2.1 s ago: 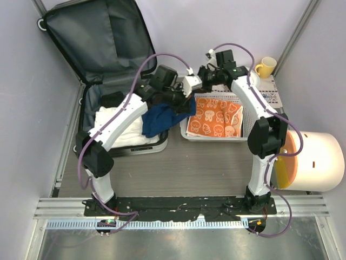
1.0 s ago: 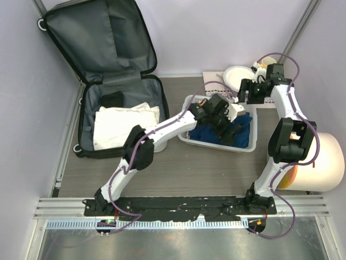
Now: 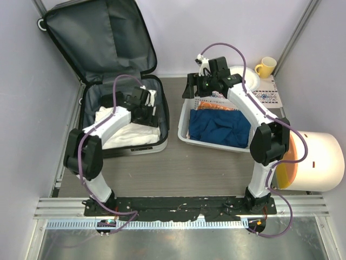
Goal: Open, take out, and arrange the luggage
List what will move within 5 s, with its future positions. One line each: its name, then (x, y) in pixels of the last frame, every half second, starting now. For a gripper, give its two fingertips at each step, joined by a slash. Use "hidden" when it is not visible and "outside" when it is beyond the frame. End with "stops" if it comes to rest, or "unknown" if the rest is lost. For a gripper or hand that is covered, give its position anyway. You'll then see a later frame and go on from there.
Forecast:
white folded garment: (125, 126) (125, 127) (123, 127) (122, 127) (124, 127) (124, 125) (128, 124) (138, 121) (168, 117) (200, 119) (214, 120)
robot's left gripper: (145, 123)/(158, 126) (151, 124)/(152, 125) (140, 117)/(141, 117) (140, 120)/(140, 120) (138, 120)/(144, 120) (135, 128)/(152, 130) (138, 124)/(153, 125) (149, 113)/(150, 113) (186, 102)/(187, 103) (222, 115)/(222, 116) (238, 135)/(240, 136)
robot's right gripper: (183, 96)/(195, 95) (180, 99)/(191, 97) (152, 105)/(163, 104) (138, 111)/(149, 111) (140, 111)/(140, 111) (141, 109)/(141, 109) (140, 109)/(140, 109) (141, 97)/(142, 97) (179, 82)/(180, 82) (221, 95)/(221, 95) (238, 114)/(238, 114)

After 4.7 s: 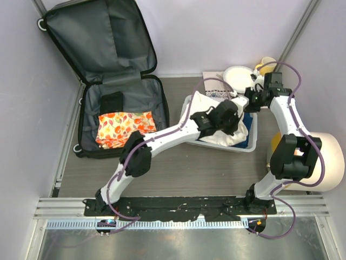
orange floral cloth: (125, 129) (125, 129) (125, 129) (125, 129) (125, 130) (123, 131) (122, 131) (123, 132) (120, 130) (125, 128) (140, 121)
robot's left gripper: (237, 129)/(238, 129) (231, 127)/(245, 137) (147, 89)/(164, 90) (139, 122)/(150, 133) (145, 125)/(148, 138) (144, 124)/(144, 125) (139, 120)/(144, 130) (139, 130)/(143, 143) (139, 125)/(140, 126) (139, 123)/(139, 124) (155, 108)/(155, 109)
robot's right gripper: (237, 110)/(237, 110) (231, 106)/(244, 107) (214, 89)/(229, 87) (187, 89)/(202, 87) (187, 91)/(201, 90) (180, 92)/(194, 91) (172, 98)/(185, 97) (172, 98)/(185, 96) (170, 97)/(183, 97) (151, 109)/(164, 111) (174, 81)/(186, 85)

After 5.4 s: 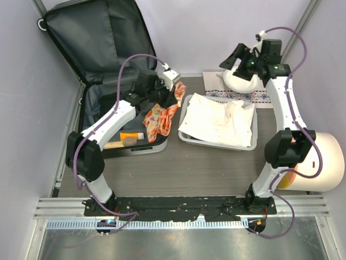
orange floral cloth: (163, 113) (217, 121) (223, 126) (223, 125) (224, 124) stops
black roll-up pouch: (111, 112) (111, 112) (111, 112) (111, 112) (111, 112) (111, 112) (112, 111) (121, 112) (141, 113) (160, 115) (170, 124)
robot's left gripper: (177, 101)/(178, 101) (231, 118)/(232, 119) (225, 118)/(234, 131) (167, 83)/(177, 94) (118, 108)/(131, 111) (109, 112)/(122, 112) (115, 116)/(128, 117) (116, 116)/(117, 116) (124, 100)/(125, 100) (148, 110)/(148, 111) (158, 132)/(158, 133)
robot's right gripper: (220, 66)/(233, 73) (243, 84)/(258, 92) (245, 96)/(259, 101) (229, 121)/(237, 120) (222, 119)/(233, 116) (216, 110)/(230, 105) (215, 107)/(229, 103) (215, 107)/(229, 103) (212, 100)/(226, 95) (210, 103)/(220, 84) (198, 119)/(201, 94)

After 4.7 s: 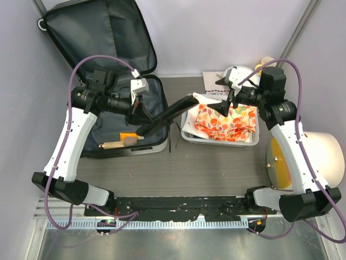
white folded garment: (218, 118) (218, 118) (218, 118) (218, 118) (218, 118) (218, 118) (220, 118) (220, 118) (231, 117) (245, 117) (254, 116)
orange floral cloth: (225, 122) (225, 122) (225, 122) (225, 122) (225, 122) (226, 123) (228, 123) (228, 123) (240, 122) (256, 122) (265, 121)
black roll-up pouch: (167, 115) (172, 129) (172, 129) (173, 128) (188, 115) (210, 109) (215, 117) (214, 120) (227, 121) (244, 121) (254, 121)
white plastic basket: (220, 120) (220, 120) (220, 120) (220, 120) (220, 120) (220, 120) (221, 120) (221, 120) (233, 119) (248, 119) (258, 118)
cream cylindrical drawer organizer: (306, 161) (306, 161) (306, 161) (306, 161) (306, 161) (306, 161) (306, 161) (306, 161) (308, 162) (311, 164) (312, 165)
robot's left gripper: (154, 122)/(154, 122) (159, 133)/(159, 133) (156, 132)/(156, 133) (158, 133)/(158, 133) (152, 108)/(158, 123) (150, 103)/(158, 116) (151, 105)/(159, 118) stops
robot's right gripper: (208, 105)/(215, 83) (199, 125)/(201, 100) (208, 132)/(212, 108) (193, 124)/(193, 118) (209, 111)/(210, 110) (224, 115)/(225, 115) (231, 120)/(239, 121) (221, 104)/(233, 100) (209, 128)/(218, 119) (240, 129)/(248, 121) (256, 128)/(265, 121)

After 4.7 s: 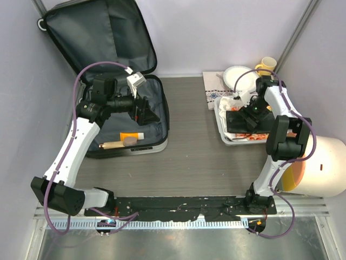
white folded garment: (252, 116) (256, 116) (261, 115) (264, 114) (267, 114) stops
orange floral cloth: (263, 121) (267, 120) (271, 119) (274, 119) (278, 118) (280, 117) (278, 117) stops
black roll-up pouch: (251, 121) (256, 121) (260, 120) (263, 119) (265, 118) stops
white plastic basket: (255, 119) (260, 118) (264, 117) (267, 117) (270, 116) stops
robot's left gripper: (151, 107)/(160, 118) (151, 108)/(160, 119) (150, 107)/(160, 118) (162, 115)/(171, 126) (160, 119)/(169, 129) (160, 120)/(170, 130) (171, 125)/(179, 137) (192, 133)/(200, 147) (242, 151)/(248, 160) (259, 157)/(265, 167) (262, 166)/(268, 174)
robot's right gripper: (250, 130)/(258, 122) (260, 127)/(270, 121) (259, 115)/(271, 108) (250, 108)/(261, 101) (220, 122)/(225, 118) (224, 106)/(234, 99) (291, 114)/(310, 110) (277, 137)/(295, 136) (279, 125)/(294, 127) (288, 128)/(301, 132) (300, 128)/(312, 131)

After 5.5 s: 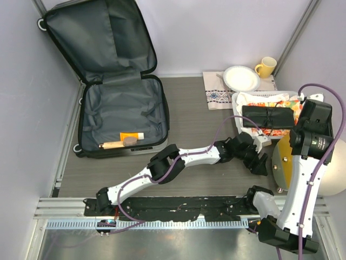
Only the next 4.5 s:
robot's left gripper: (261, 167)/(268, 175) (263, 166)/(270, 175) (269, 163)/(275, 172) (268, 165)/(274, 175) (268, 169)/(271, 174) (266, 167)/(270, 175) (261, 161)/(265, 169) (255, 152)/(259, 160) (248, 149)/(252, 156) (238, 137)/(243, 144)
robot's right gripper: (323, 141)/(333, 140) (306, 150)/(313, 150) (300, 145)/(306, 145) (295, 145)/(301, 145) (296, 145)/(301, 145) (296, 145)/(301, 145) (287, 144)/(301, 144) (291, 148)/(307, 148) (296, 155)/(312, 154) (306, 152)/(314, 150)

